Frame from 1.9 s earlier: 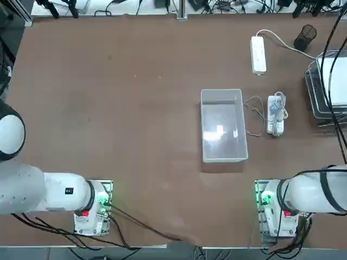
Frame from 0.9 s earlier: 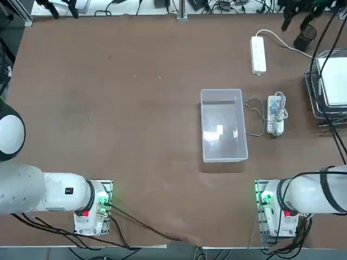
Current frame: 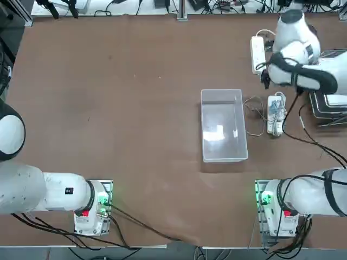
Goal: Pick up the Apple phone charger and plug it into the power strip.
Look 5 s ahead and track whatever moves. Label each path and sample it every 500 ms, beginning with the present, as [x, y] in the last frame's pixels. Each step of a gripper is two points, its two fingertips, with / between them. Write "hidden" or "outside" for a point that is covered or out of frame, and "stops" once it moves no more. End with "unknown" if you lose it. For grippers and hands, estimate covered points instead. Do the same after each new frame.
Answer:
small blue phone charger: [274, 107] [274, 107] [274, 107] [274, 108] [274, 107] [274, 106] [275, 105] [274, 87] [272, 69] [261, 53] [258, 51]
right gripper: [267, 89]/[284, 86] [265, 99]/[283, 97] [265, 104]/[283, 103] [267, 107]/[281, 106] [268, 108]/[280, 108] [269, 106]/[279, 105] [271, 103]/[279, 103] [269, 86]/[278, 85] [267, 69]/[277, 68] [257, 54]/[266, 51] [254, 51]/[263, 48]

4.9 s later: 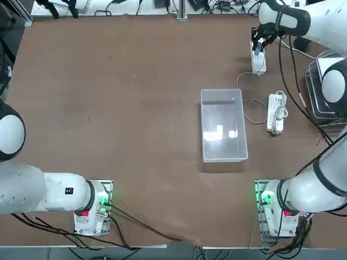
small blue phone charger: [258, 49] [259, 55] [260, 59] [260, 60] stops
right gripper: [254, 50]/[263, 47] [255, 56]/[264, 53] [256, 60]/[265, 57] [256, 61]/[265, 58] [256, 62]/[265, 59] stops

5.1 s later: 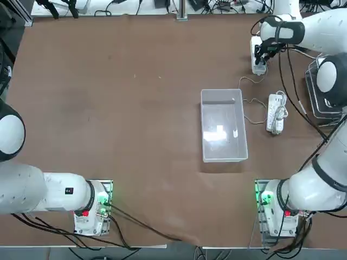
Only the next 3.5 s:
right gripper: [256, 64]/[266, 61] [256, 65]/[265, 61] [256, 66]/[265, 62] [254, 62]/[267, 61] [257, 52]/[271, 52] [264, 36]/[280, 36] [277, 20]/[294, 19] [285, 12]/[304, 11]

